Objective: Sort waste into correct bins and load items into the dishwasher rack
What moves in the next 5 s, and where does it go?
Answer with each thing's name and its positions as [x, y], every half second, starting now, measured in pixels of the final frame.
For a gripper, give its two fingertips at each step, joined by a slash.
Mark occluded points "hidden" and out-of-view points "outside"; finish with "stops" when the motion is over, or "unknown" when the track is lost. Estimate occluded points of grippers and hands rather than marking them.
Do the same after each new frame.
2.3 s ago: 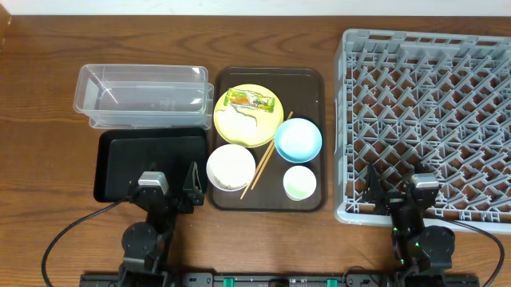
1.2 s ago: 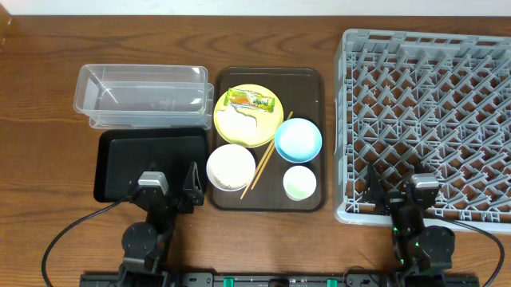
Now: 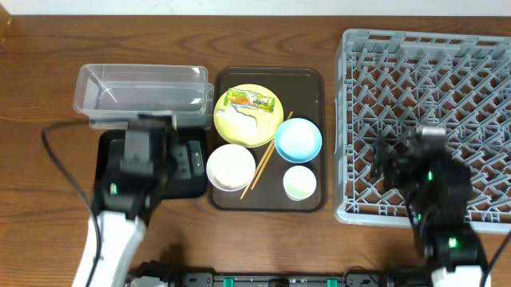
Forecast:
crumpled white napkin: [237, 124] [237, 124] hidden hidden hidden hidden hidden hidden hidden [161, 100] [161, 100]
robot's left gripper: [158, 148]/[199, 147] [175, 121]/[214, 119] [222, 103]/[256, 103] [234, 122]/[263, 120] [245, 121]/[259, 120] [249, 125]/[252, 125] [248, 122]/[249, 122] [200, 86]/[202, 86] [199, 86]/[213, 82] [241, 95]/[258, 89] [245, 107]/[259, 98]

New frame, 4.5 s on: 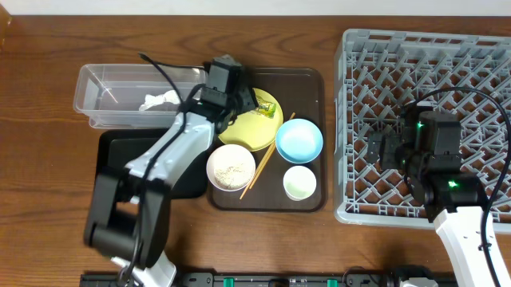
green snack wrapper: [251, 104] [251, 104] [251, 106] [250, 105] [229, 87] [182, 90] [179, 105] stops
robot's left gripper: [241, 95]/[258, 89] [245, 107]/[259, 98] [248, 109]/[256, 103] [249, 113]/[250, 112] [221, 79]/[222, 78] [166, 85]/[175, 76] [188, 107]/[203, 102] [243, 144]/[259, 145] [252, 166]/[261, 167] [253, 164]/[261, 165] [258, 162]/[259, 162]

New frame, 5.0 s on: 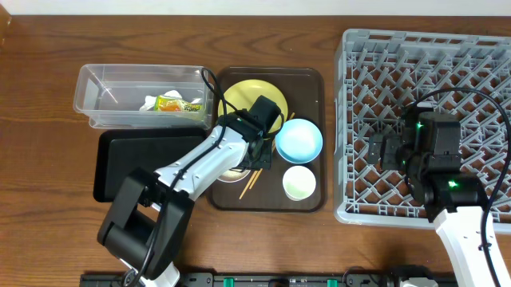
pale pink bowl: [231, 159] [228, 162] [200, 149] [186, 153] [181, 142] [177, 140] [172, 137] [173, 137] [194, 143] [218, 150] [235, 157]
white rice: [230, 167] [228, 168] [198, 155] [179, 162] [174, 166] stops
robot's left gripper: [258, 162]/[259, 162] [255, 161]/[256, 161] [223, 137]/[224, 137] [189, 139]/[189, 138] [170, 129]/[170, 128] [158, 128]/[158, 127] [158, 127]/[157, 127] [155, 124]/[155, 123] [168, 125]/[167, 125] [237, 145]/[237, 145] [257, 157]/[262, 158]

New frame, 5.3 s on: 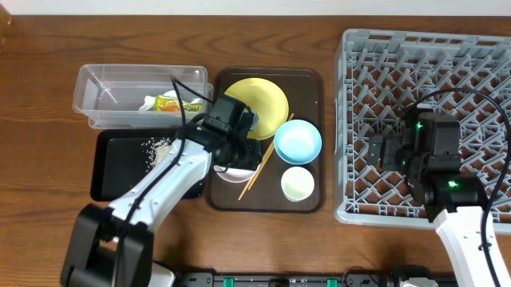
white cup: [297, 184] [297, 184] [296, 186] [284, 153] [278, 97] [301, 112] [303, 113] [303, 114] [324, 112] [347, 109] [381, 121]
robot's left gripper: [251, 156]/[266, 159] [273, 158]/[289, 164] [289, 181]/[290, 181] [269, 140]/[270, 140] [269, 102]/[269, 102] [290, 120]/[291, 120] [292, 121]/[292, 120] [292, 122]/[292, 121] [290, 122]/[293, 118] [260, 128]/[268, 125] [227, 128]/[239, 127]
robot's right gripper: [371, 138]/[414, 141] [371, 138]/[414, 141] [371, 139]/[414, 141] [368, 119]/[409, 120] [317, 136]/[340, 121] [301, 133]/[311, 105] [302, 138]/[306, 109] [302, 133]/[306, 107] [302, 131]/[306, 110] [318, 130]/[330, 120] [378, 125]/[400, 123]

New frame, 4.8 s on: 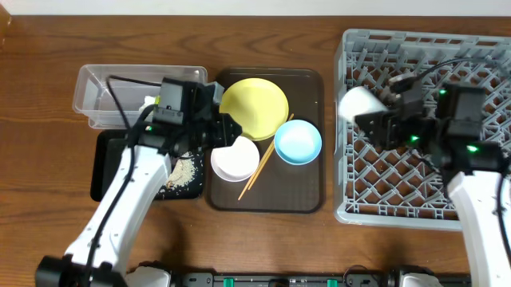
white cup: [362, 108] [420, 148] [422, 166] [413, 173] stops
robot's left gripper: [233, 129]/[244, 128] [223, 127]/[237, 127] [222, 129]/[237, 129] [222, 129]/[237, 129] [209, 144]/[225, 142] [174, 161]/[191, 154] [162, 161]/[179, 152] stops
robot's right gripper: [359, 118]/[378, 113] [413, 150]/[438, 155] [414, 163]/[439, 168] [403, 165]/[434, 172] [396, 131]/[426, 137] [315, 99]/[338, 87] [299, 130]/[319, 116] [314, 129]/[314, 129] [342, 81]/[342, 81] [415, 2]/[415, 2] [411, 37]/[411, 37]

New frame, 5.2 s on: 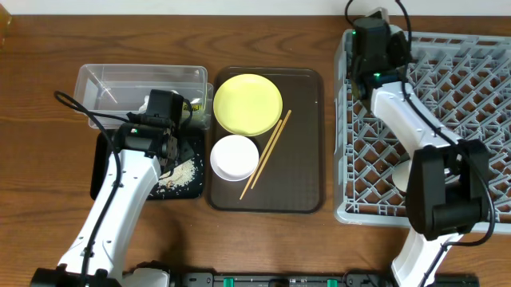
pale pink bowl: [235, 159] [235, 159] [235, 159] [235, 159] [238, 159] [276, 132] [363, 62] hidden [441, 58] [438, 58] [422, 62]
light blue bowl: [394, 46] [381, 59] [361, 81] hidden [361, 81] stops
robot's left gripper: [163, 159]/[180, 150] [163, 159]/[179, 150] [163, 159]/[180, 150] [137, 169]/[153, 158] [130, 171]/[146, 159] stops
robot's right gripper: [404, 41]/[404, 41] [387, 69]/[397, 66] [351, 69]/[379, 63] [270, 115]/[291, 105] [247, 159]/[262, 153] [281, 126]/[281, 126] [400, 43]/[400, 43] [463, 24]/[463, 24] [452, 46]/[452, 46] [444, 51]/[446, 50] [419, 71]/[428, 68]

